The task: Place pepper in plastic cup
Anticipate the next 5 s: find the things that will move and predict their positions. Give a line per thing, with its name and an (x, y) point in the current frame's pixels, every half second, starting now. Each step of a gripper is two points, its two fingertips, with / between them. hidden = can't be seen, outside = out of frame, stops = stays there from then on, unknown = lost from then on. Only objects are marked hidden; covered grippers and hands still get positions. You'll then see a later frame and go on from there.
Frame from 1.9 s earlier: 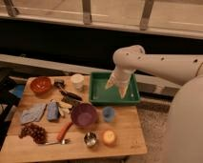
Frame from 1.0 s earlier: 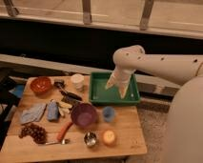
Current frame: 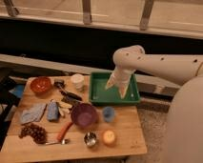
robot's right gripper: (109, 87)/(125, 97) (109, 88)/(125, 97) (93, 89)/(111, 95) (73, 93)/(91, 97) (62, 100)/(82, 103) (58, 105)/(78, 107) (46, 117)/(67, 118) (46, 124)/(66, 124) (52, 126)/(71, 126) (55, 127)/(73, 128) (60, 127)/(71, 127)

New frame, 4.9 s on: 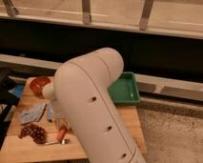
red pepper: (64, 131) (62, 132) (57, 123) (55, 109) (71, 94) (86, 98) (99, 102) (101, 103) (106, 106) (109, 107) (109, 108)
robot's right gripper: (59, 127)/(72, 127) (65, 126)/(67, 126) (62, 121)/(63, 121) (57, 106)/(59, 106) (73, 90)/(74, 90) (91, 90)/(93, 90) (101, 96)/(102, 96) (102, 97)/(103, 97) (109, 101)/(110, 100) (110, 101)/(112, 101) (105, 101)/(118, 103)

